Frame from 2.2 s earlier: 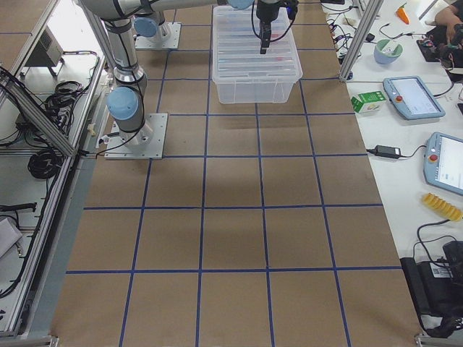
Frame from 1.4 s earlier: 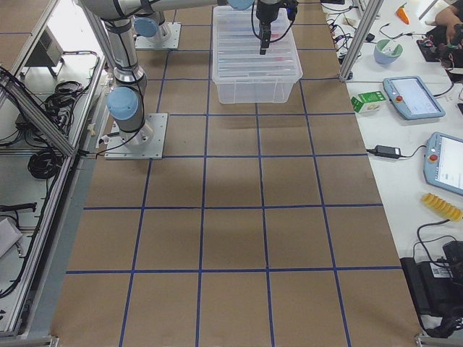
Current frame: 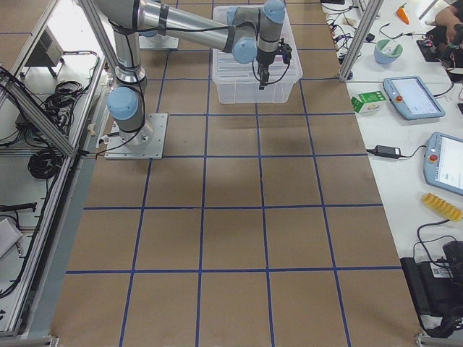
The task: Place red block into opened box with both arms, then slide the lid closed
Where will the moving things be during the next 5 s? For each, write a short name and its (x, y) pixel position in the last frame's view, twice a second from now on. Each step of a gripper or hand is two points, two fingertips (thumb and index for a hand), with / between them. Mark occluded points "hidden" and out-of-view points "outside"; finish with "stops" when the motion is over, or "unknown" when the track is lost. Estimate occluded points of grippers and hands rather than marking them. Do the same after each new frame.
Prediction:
clear plastic box lid: (255, 42) (255, 43) (257, 51) (258, 60) (258, 63) (258, 66) stops
black robot gripper: (262, 90)/(262, 84) (263, 96)/(263, 90) (264, 107)/(264, 100) (265, 117)/(265, 111) (265, 121)/(265, 114) (264, 125)/(264, 118) (263, 128)/(263, 121) (260, 104)/(260, 97) (257, 76)/(257, 71) (256, 60)/(256, 55) (256, 60)/(256, 55)

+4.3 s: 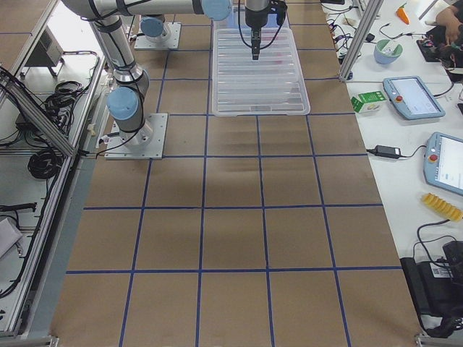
clear plastic box lid: (258, 69) (258, 69) (258, 69) (258, 69) (258, 69) (258, 69) (258, 69) (258, 69) (257, 64) (256, 56) (255, 47)
black robot gripper: (255, 60)/(255, 55) (256, 60)/(256, 55) (257, 59)/(257, 54) (259, 62)/(259, 57) (264, 70)/(264, 65) (262, 97)/(262, 91) (260, 123)/(260, 117) (258, 139)/(259, 132) (258, 132)/(258, 124) (259, 119)/(259, 113) (259, 107)/(259, 101)

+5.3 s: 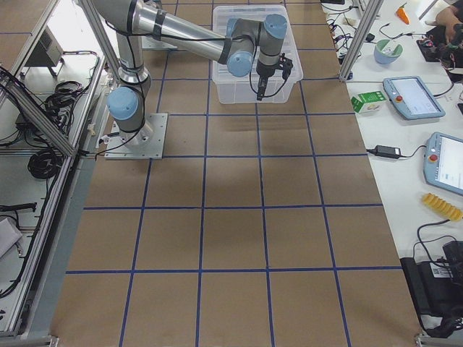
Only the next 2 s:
black robot gripper: (260, 100)/(260, 95) (259, 84)/(259, 78) (259, 67)/(259, 61) (257, 53)/(257, 48) (252, 52)/(252, 48)
human hand: (447, 39)/(451, 43) (446, 29)/(450, 33) (445, 20)/(449, 23) (445, 13)/(448, 16) (447, 14)/(450, 17)

